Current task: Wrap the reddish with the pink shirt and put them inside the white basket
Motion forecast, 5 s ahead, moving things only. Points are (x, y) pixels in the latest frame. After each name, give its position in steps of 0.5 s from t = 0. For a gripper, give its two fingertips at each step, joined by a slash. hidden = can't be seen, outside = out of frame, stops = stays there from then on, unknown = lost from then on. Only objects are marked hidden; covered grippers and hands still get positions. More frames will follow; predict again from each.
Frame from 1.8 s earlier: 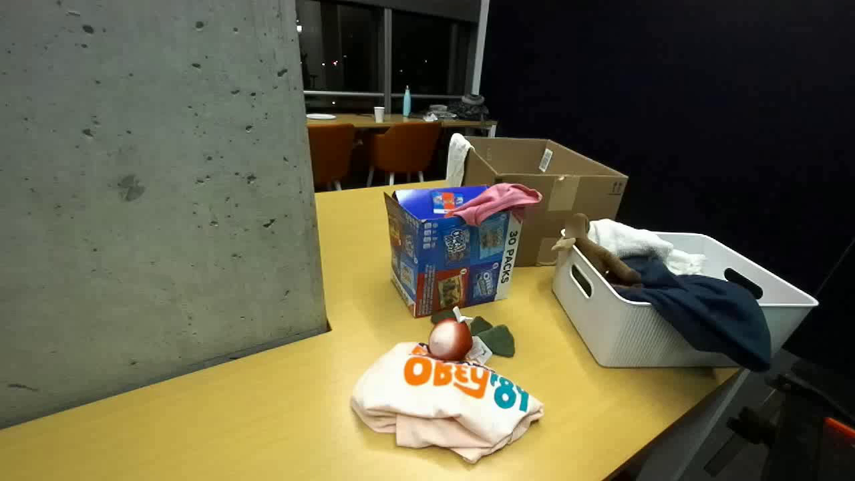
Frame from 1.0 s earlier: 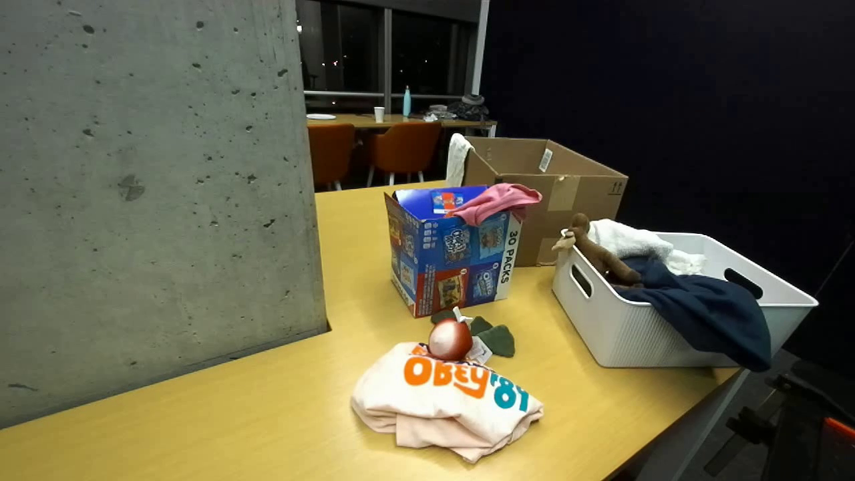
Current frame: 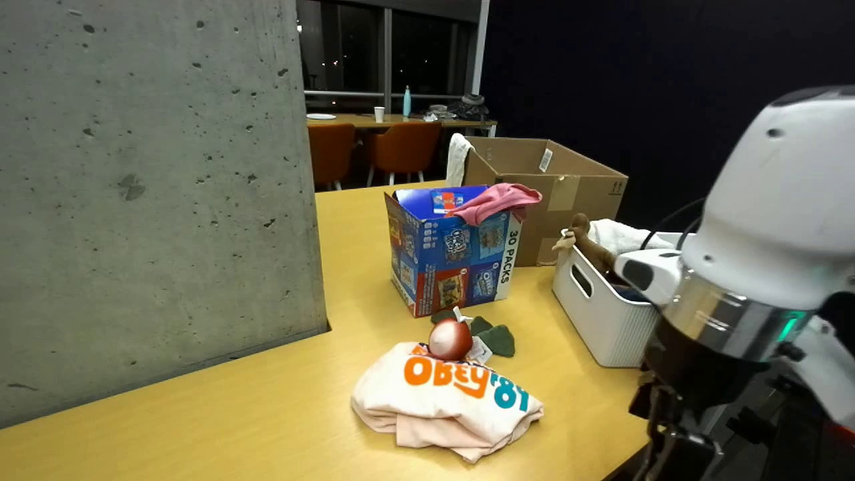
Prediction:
pink shirt with printed letters: (445, 400) (445, 400) (445, 400) (445, 400) (444, 400) (444, 399) (438, 400) (396, 412) (377, 395) (359, 394) (358, 378)
plush radish with green leaves: (468, 338) (468, 338) (468, 338) (468, 338) hidden hidden (464, 341) (444, 357) (434, 366) stops
gripper: (639, 416)/outside (542, 418)/outside (503, 382)/(488, 438) (477, 396)/(460, 453) (460, 398)/(446, 439) (458, 407)/(455, 416) (450, 372)/(450, 373) (411, 343)/(410, 344) (387, 303)/(386, 305) (364, 291)/(363, 293) (339, 295)/(338, 296)

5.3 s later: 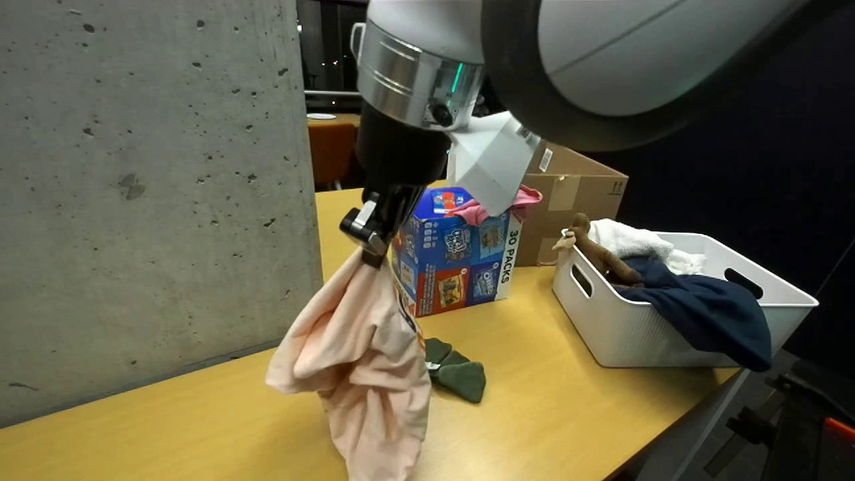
pink shirt with printed letters: (363, 362) (399, 361) (422, 370) (432, 385) (433, 386) (433, 386) (433, 386) (431, 389) (426, 393) (420, 390) (425, 378)
gripper: (373, 258)/(372, 260) (421, 253)/(420, 254) (479, 283)/(478, 284) (490, 272)/(476, 289) (505, 327)/(478, 375) (518, 366)/(496, 422) (502, 370)/(473, 418) (483, 373)/(449, 413) (469, 384)/(452, 403) (453, 373)/(452, 375) (428, 311)/(426, 313)

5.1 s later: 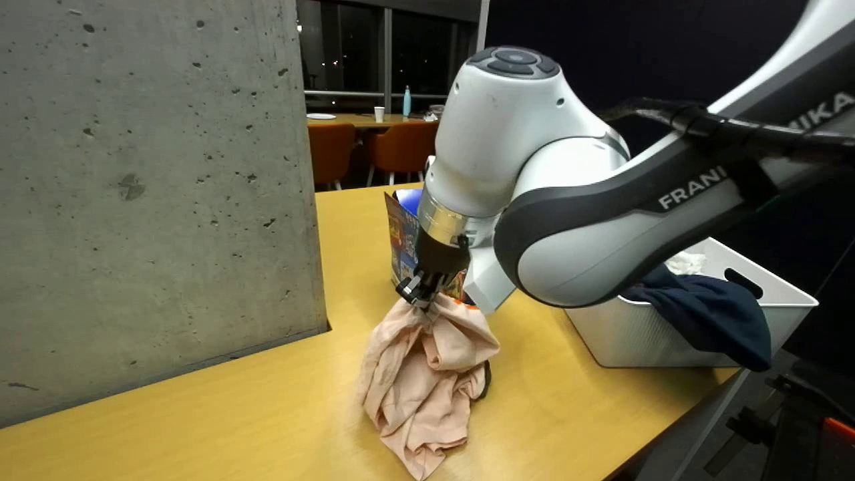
pink shirt with printed letters: (426, 374) (416, 375) (405, 376) (395, 377) stops
plush radish with green leaves: (438, 367) (434, 363) (429, 359) stops
gripper: (424, 303)/(423, 304) (387, 304)/(385, 305) (356, 328)/(346, 338) (361, 300)/(330, 331) (394, 342)/(350, 381) (432, 377)/(392, 413) (435, 380)/(398, 418) (418, 368)/(383, 406) (411, 340)/(378, 376) (426, 329)/(395, 362) (423, 333)/(392, 366)

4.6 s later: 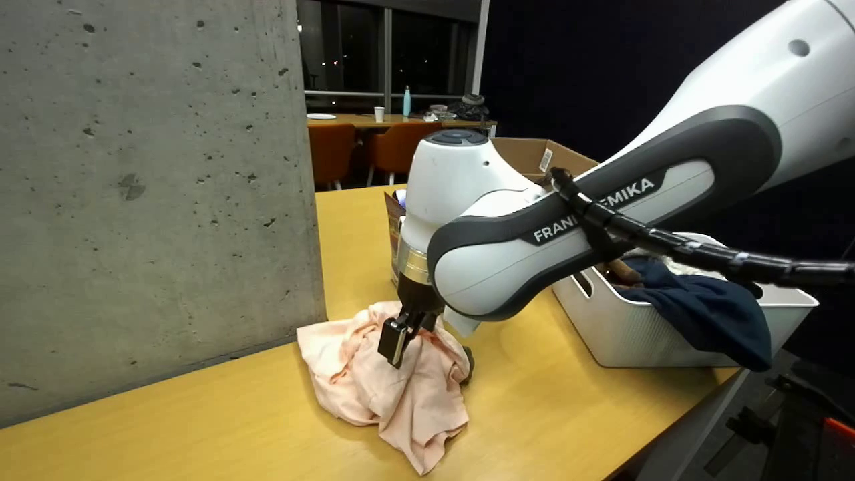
pink shirt with printed letters: (391, 377) (391, 377) (391, 378) (391, 381) (387, 383) (370, 379) (317, 371) (240, 373) (330, 393) (407, 417) (414, 421)
plush radish with green leaves: (425, 355) (425, 355) (425, 357) (425, 360) (422, 362) (404, 362) (359, 363) (310, 381) hidden (460, 420) (455, 410)
gripper: (427, 329)/(396, 362) (419, 330)/(388, 363) (402, 325)/(369, 357) (403, 352)/(373, 385) (390, 363)/(375, 378) (377, 359)/(368, 367) (318, 328)/(306, 334) (247, 322)/(230, 325) (344, 333)/(336, 331) (415, 369)/(408, 373) (410, 384)/(402, 394)

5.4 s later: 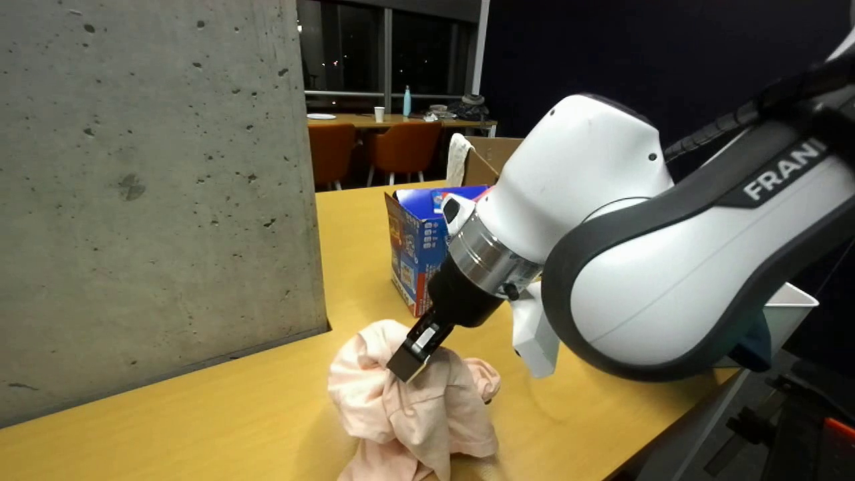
pink shirt with printed letters: (413, 410) (416, 418) (413, 424) (413, 425) (408, 427) (403, 430) (396, 433) (382, 433) (397, 398) (448, 349) (508, 299)
gripper: (405, 360)/(396, 371) (413, 376)/(401, 391) (430, 317)/(398, 349) (455, 297)/(422, 328) (453, 360)/(420, 401) (453, 400)/(423, 447) (439, 422)/(411, 470) (426, 433)/(415, 451) (438, 382)/(436, 385) (474, 318)/(471, 320) (539, 266)/(537, 268)

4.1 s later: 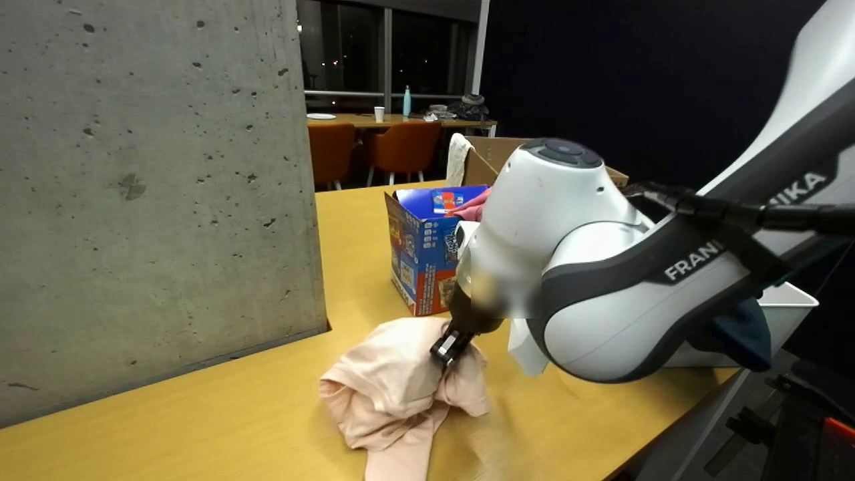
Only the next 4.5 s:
pink shirt with printed letters: (403, 386) (464, 336) (524, 286) (582, 252) (636, 249) (683, 251) (700, 267) stops
gripper: (446, 362)/(444, 365) (489, 304)/(486, 306) (557, 255)/(554, 257) (639, 221)/(637, 223) (704, 217)/(701, 218) (758, 250)/(755, 251) (774, 286)/(770, 287) (777, 268)/(754, 273) (782, 212)/(735, 223) (745, 211)/(707, 218)

